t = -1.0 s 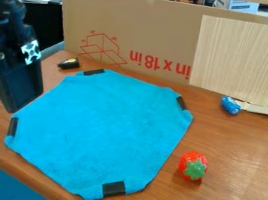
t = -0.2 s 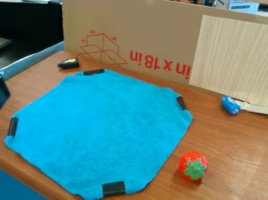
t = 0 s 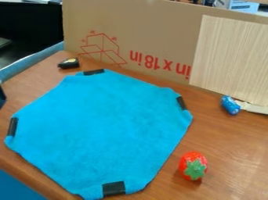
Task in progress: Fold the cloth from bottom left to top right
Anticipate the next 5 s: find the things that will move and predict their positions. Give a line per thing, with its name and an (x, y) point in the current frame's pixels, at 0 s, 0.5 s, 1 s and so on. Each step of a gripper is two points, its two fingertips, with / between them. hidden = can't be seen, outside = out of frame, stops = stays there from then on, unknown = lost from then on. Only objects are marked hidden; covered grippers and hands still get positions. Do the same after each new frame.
blue cloth with black tabs: (100, 131) (100, 131) (100, 131) (100, 131) (103, 131) (109, 132) (116, 133) (127, 128) (140, 121) (156, 119) (157, 122)
black robot gripper: outside outside outside outside (23, 126)/(12, 131) (43, 115)/(36, 118) (64, 104)/(61, 105) (117, 93)/(114, 93) (162, 85)/(159, 85) (194, 82)/(185, 83) (204, 76)/(184, 82)

